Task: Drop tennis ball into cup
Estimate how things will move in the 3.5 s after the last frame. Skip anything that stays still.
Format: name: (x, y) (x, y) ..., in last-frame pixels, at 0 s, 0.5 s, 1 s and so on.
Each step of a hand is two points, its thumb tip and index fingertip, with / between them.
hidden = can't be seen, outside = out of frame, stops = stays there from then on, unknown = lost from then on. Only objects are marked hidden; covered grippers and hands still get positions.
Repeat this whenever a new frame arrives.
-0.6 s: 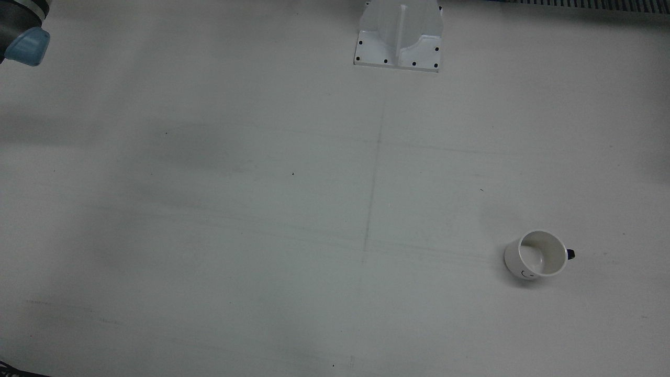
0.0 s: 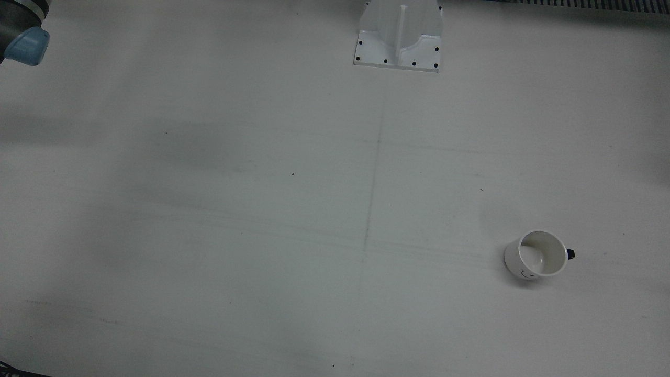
yellow-green tennis ball: hidden hidden (664, 254) (612, 256) (577, 254) (560, 250) (546, 254) (533, 258)
white and black robot hand: outside outside (643, 192)/(634, 252) (592, 199)/(583, 254) (560, 203)/(549, 251) (548, 205)/(536, 246) outside outside

